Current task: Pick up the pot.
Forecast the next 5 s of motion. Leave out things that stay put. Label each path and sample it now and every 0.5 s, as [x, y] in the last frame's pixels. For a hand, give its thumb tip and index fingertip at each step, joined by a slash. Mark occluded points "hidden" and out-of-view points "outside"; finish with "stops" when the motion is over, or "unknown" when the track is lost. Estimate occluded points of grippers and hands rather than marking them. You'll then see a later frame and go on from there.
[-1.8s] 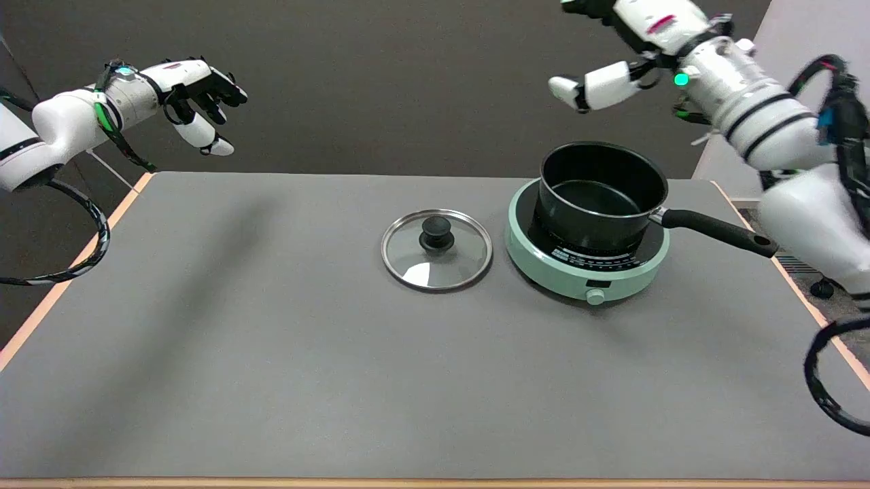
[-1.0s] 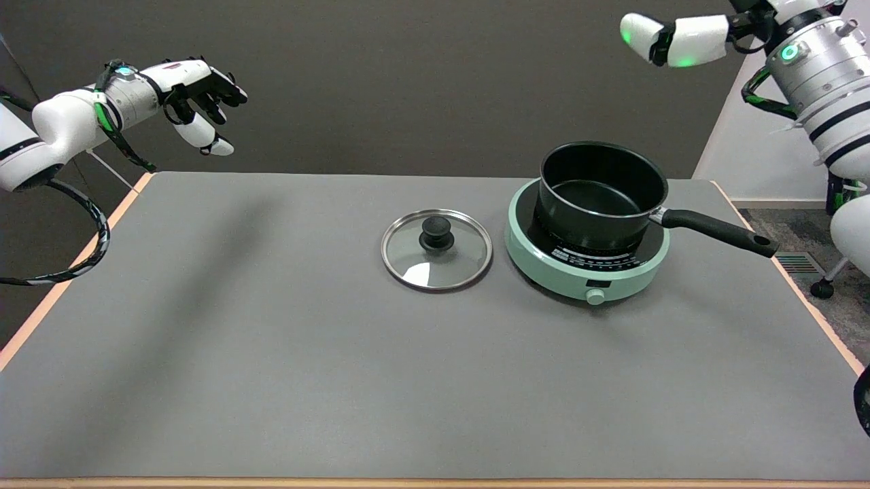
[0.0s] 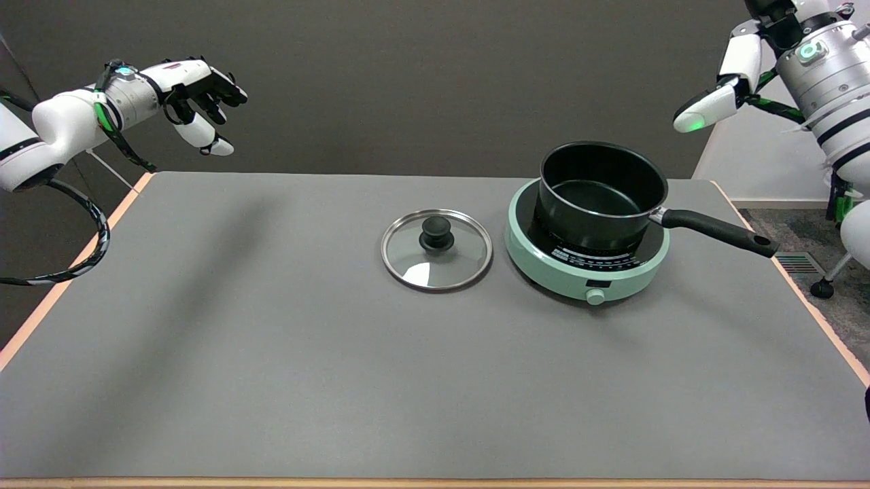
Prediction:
right robot hand: [678, 124]/[745, 0] [674, 122]/[742, 0] [675, 112]/[745, 0] [677, 100]/[750, 0] [684, 92]/[761, 0] [712, 101]/[795, 0] [739, 111]/[829, 0] [762, 148]/[856, 3] [751, 221]/[827, 13] [703, 264]/[767, 54] [659, 298]/[723, 98]

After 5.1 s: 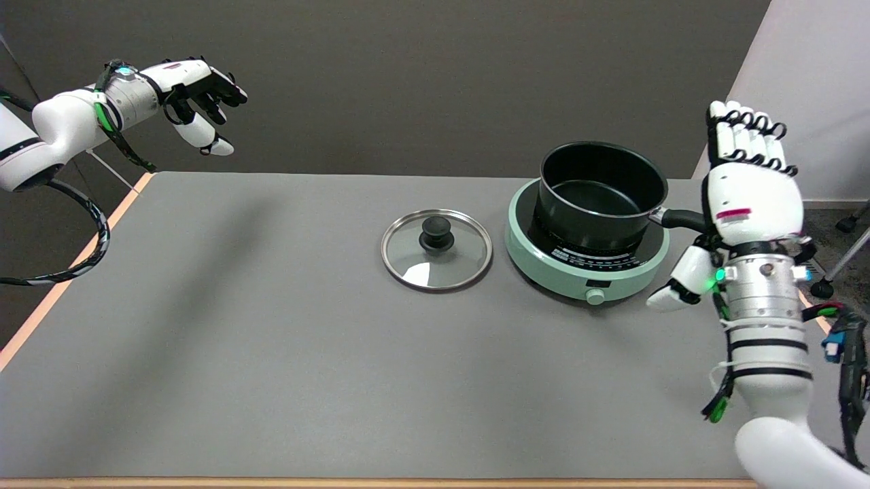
right robot hand: [650, 304]/[715, 106] [642, 303]/[722, 110] [640, 302]/[738, 119] [646, 303]/[754, 133] [647, 302]/[760, 139] [647, 298]/[762, 140] [643, 290]/[756, 137] [637, 280]/[748, 133] [637, 277]/[747, 136] [639, 269]/[738, 132] [639, 268]/[728, 140]

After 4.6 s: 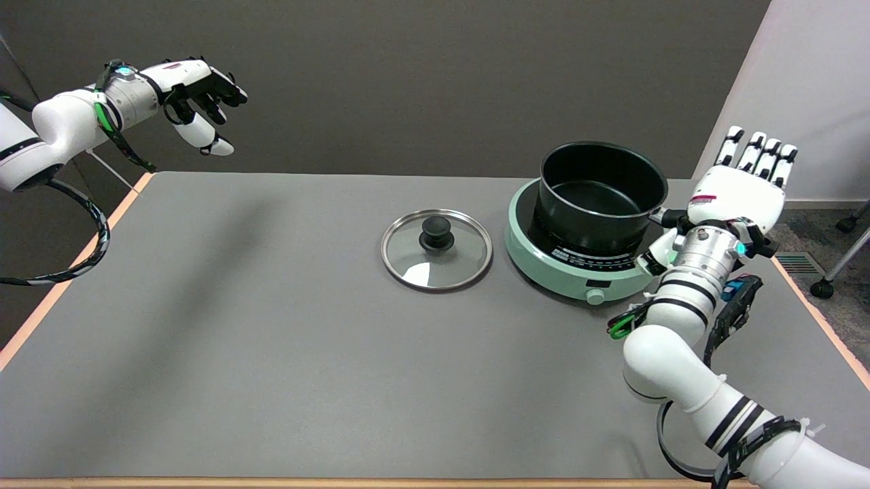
right robot hand: [639, 268]/[735, 130] [640, 268]/[726, 142] [640, 269]/[716, 153] [642, 278]/[716, 170] [642, 278]/[714, 178] [640, 277]/[714, 181] [646, 273]/[714, 183] [656, 267]/[714, 187] [668, 259]/[715, 194] [674, 255]/[714, 204] [676, 254]/[714, 209]

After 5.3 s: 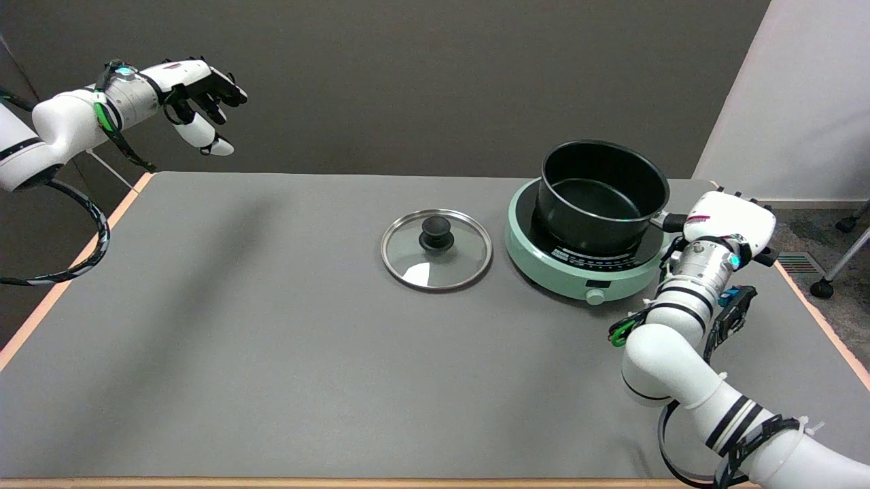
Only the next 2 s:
black saucepan with long handle: [616, 202] [611, 204] [611, 201] [613, 192] [623, 175]
right robot hand: [677, 254]/[714, 211] [676, 251]/[710, 213] [677, 247]/[710, 212] [682, 239]/[713, 205] [698, 222]/[731, 189]

